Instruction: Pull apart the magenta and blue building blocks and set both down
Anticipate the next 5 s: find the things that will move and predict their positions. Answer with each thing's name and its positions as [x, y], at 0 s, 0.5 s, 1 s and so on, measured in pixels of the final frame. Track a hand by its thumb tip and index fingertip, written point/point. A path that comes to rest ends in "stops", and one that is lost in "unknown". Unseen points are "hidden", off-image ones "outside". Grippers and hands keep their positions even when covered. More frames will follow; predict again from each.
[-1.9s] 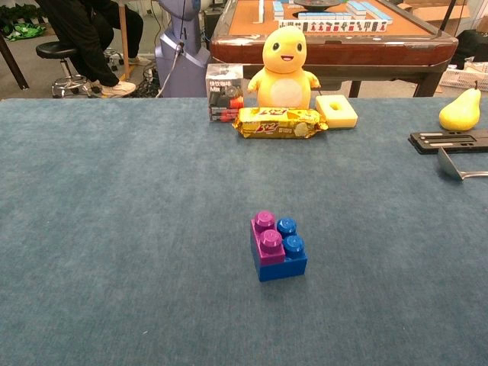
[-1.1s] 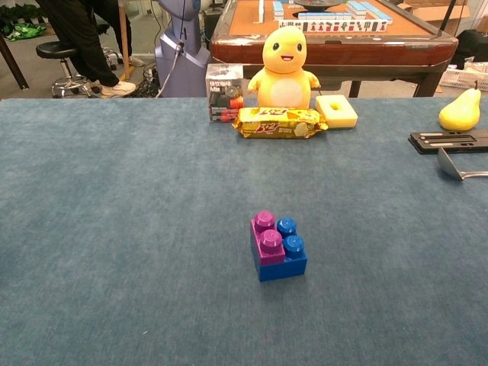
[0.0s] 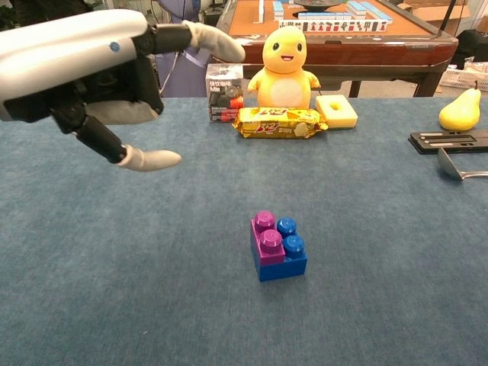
magenta building block: [268, 238] [268, 238] [268, 238] [268, 238] [268, 238] [268, 238] [268, 238] [266, 238] [257, 241] [230, 251] [211, 267]
blue building block: [278, 251] [278, 251] [278, 251] [278, 251] [278, 251] [278, 251] [278, 251] [278, 251] [273, 250] [257, 248] [236, 253]
left robot hand: [179, 159]/[242, 58] [230, 200]/[297, 130] [249, 227]/[323, 178] [255, 257]/[329, 214] [255, 264]/[324, 226] [253, 262]/[312, 233] [252, 265]/[305, 241] [240, 260]/[287, 238] [232, 260]/[271, 242] [213, 257]/[234, 244] [192, 242]/[206, 229]

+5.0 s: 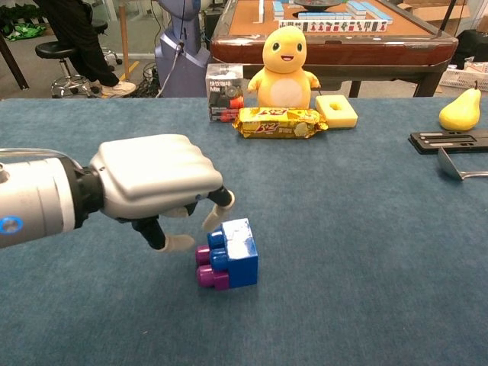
left robot hand: [192, 242]/[206, 229] [162, 197]/[199, 164] [101, 193]/[150, 116] [57, 202]/[104, 109] [46, 207]/[90, 114] [47, 213]/[92, 120] [47, 223]/[93, 130] [46, 227]/[93, 135] [47, 230]/[94, 138] [46, 232]/[94, 140] [46, 235]/[94, 142]
right robot hand: outside outside outside [400, 172]/[365, 103] [341, 201]/[305, 135] [312, 239]/[275, 170] [284, 261]/[253, 193] [273, 260]/[249, 173] [261, 269]/[239, 183] [252, 272]/[232, 196] [248, 272]/[228, 207]

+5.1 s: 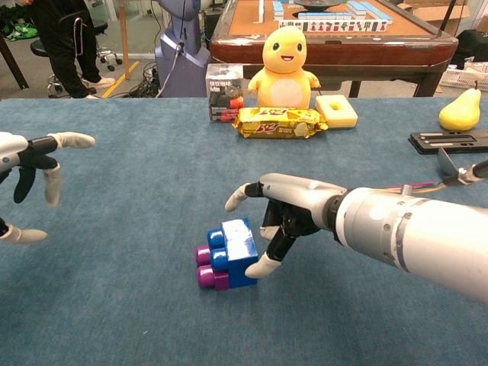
magenta building block: [211, 267] [211, 267] [209, 264] [216, 233] [245, 174] [256, 137] [247, 117] [234, 109] [227, 111] [223, 115] [218, 116]
blue building block: [236, 253] [236, 253] [231, 248] [239, 217] [271, 160] [283, 124] [274, 105] [261, 98] [255, 99] [251, 103] [246, 104]
left robot hand: [46, 236]/[94, 143] [44, 239]/[93, 146] [45, 240]/[95, 147] [55, 233]/[102, 140] [96, 207]/[132, 124] [145, 167]/[163, 101] [178, 148]/[187, 96] [195, 140]/[196, 92] [194, 138]/[187, 92] [196, 137]/[188, 98] [207, 133]/[200, 100]
right robot hand: [247, 272]/[227, 209] [242, 269]/[226, 223] [236, 262]/[225, 219] [246, 232]/[234, 188] [276, 173]/[265, 130] [289, 137]/[277, 93] [279, 116]/[270, 73] [266, 109]/[260, 66] [260, 110]/[254, 67] [256, 114]/[249, 71] [251, 114]/[246, 72]

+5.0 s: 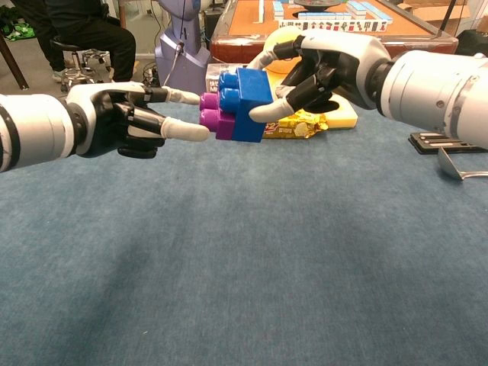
magenta building block: [218, 116] [216, 120] [213, 120] [213, 120] [210, 119] [210, 120] [210, 121] [207, 117] [204, 114] [196, 120] [185, 159]
blue building block: [246, 104] [243, 108] [241, 108] [240, 109] [237, 108] [238, 109] [237, 110] [239, 110] [244, 110] [259, 117] [287, 146]
left robot hand: [207, 133]/[200, 100] [204, 136]/[195, 105] [215, 131]/[205, 101] [220, 134]/[208, 103] [220, 135]/[203, 102] [220, 136]/[202, 103] [219, 136]/[201, 104] [219, 131]/[197, 101] [214, 130]/[192, 101] [206, 136]/[185, 108] [190, 178]/[183, 143]
right robot hand: [251, 114]/[246, 72] [249, 118]/[242, 76] [246, 118]/[241, 76] [245, 119]/[240, 76] [242, 118]/[239, 75] [242, 119]/[240, 76] [242, 120]/[240, 77] [244, 121]/[242, 78] [249, 119]/[246, 79] [266, 127]/[262, 85] [295, 157]/[286, 116]

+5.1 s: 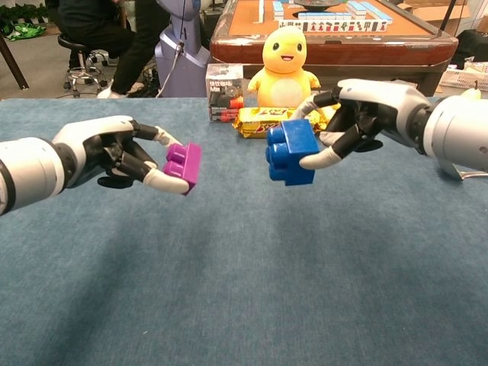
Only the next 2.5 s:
magenta building block: [182, 167] [186, 208] [183, 229] [187, 240] stops
blue building block: [293, 152] [304, 183] [319, 202] [326, 211] stops
left robot hand: [187, 187]/[182, 150] [183, 233]/[191, 188] [178, 253]/[190, 209] [173, 257]/[190, 205] [141, 227]/[161, 165] [51, 176]/[72, 99]
right robot hand: [301, 162]/[291, 122] [313, 193]/[299, 156] [317, 203]/[300, 158] [325, 197]/[304, 144] [377, 169]/[352, 108] outside

